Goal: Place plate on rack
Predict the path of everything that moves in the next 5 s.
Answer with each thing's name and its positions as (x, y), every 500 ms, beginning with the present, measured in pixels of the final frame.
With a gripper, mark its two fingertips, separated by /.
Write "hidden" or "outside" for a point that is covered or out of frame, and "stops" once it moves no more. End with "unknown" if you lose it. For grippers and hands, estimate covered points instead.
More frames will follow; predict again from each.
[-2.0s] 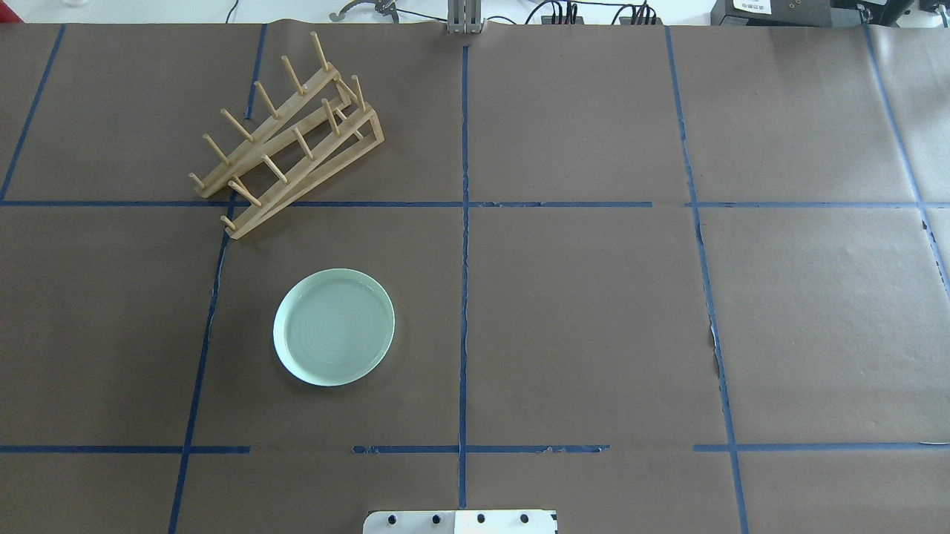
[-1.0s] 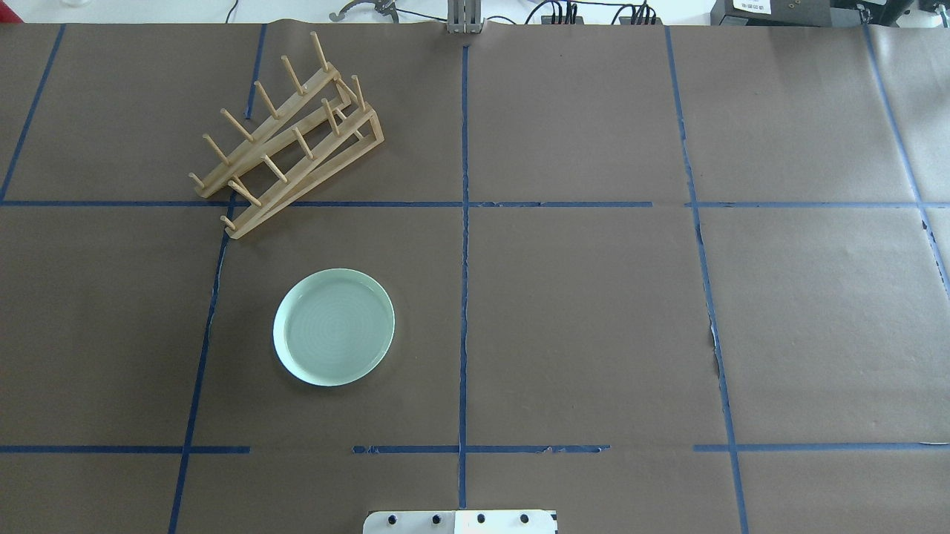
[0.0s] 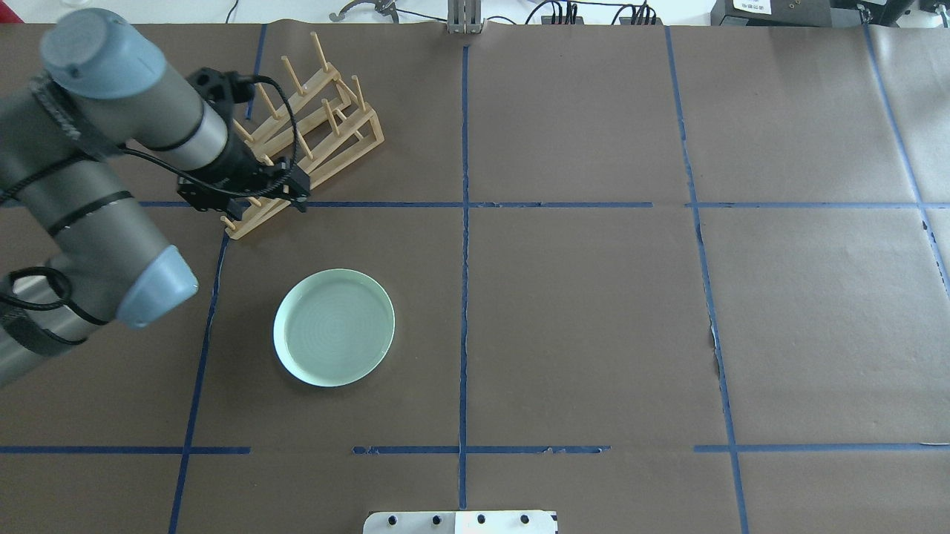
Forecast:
pale green plate: (334, 326) (334, 326) (334, 326) (334, 326) (336, 315) (340, 290) (334, 245) (303, 150) (283, 53) (285, 1) (290, 1)
robot's left gripper: (240, 212)/(299, 205) (335, 281)/(393, 277) (358, 310)/(407, 306) (365, 314)/(401, 311) (374, 318)/(391, 316) (385, 314)/(387, 314) (386, 223)/(388, 223) (329, 99)/(330, 98) outside outside outside

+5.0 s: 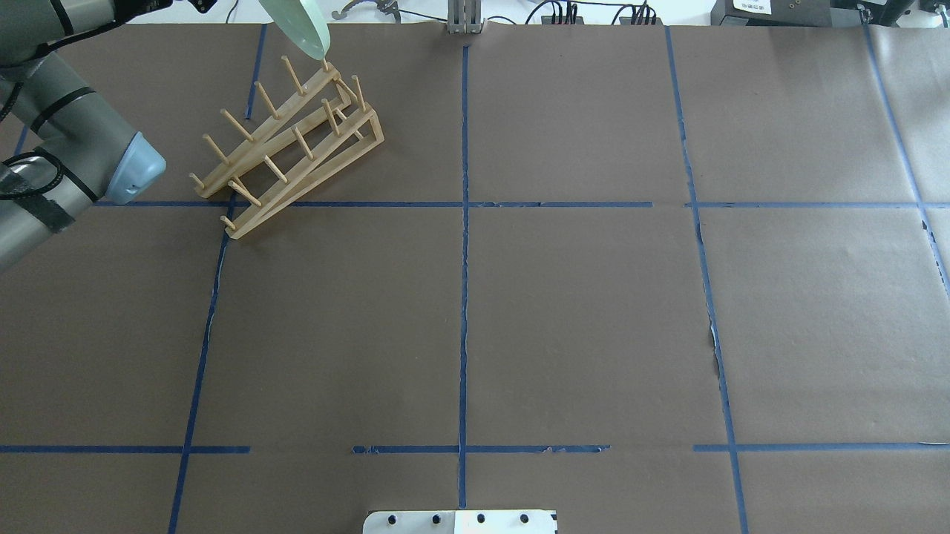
pale green plate: (291, 1) (299, 20) (308, 42) (314, 58) (319, 66) stops
robot's left gripper: outside outside outside (303, 14)/(303, 12) (308, 23)/(308, 19) (301, 38)/(308, 2) (267, 60)/(284, 14) (123, 114)/(160, 94) outside/(3, 115) outside outside

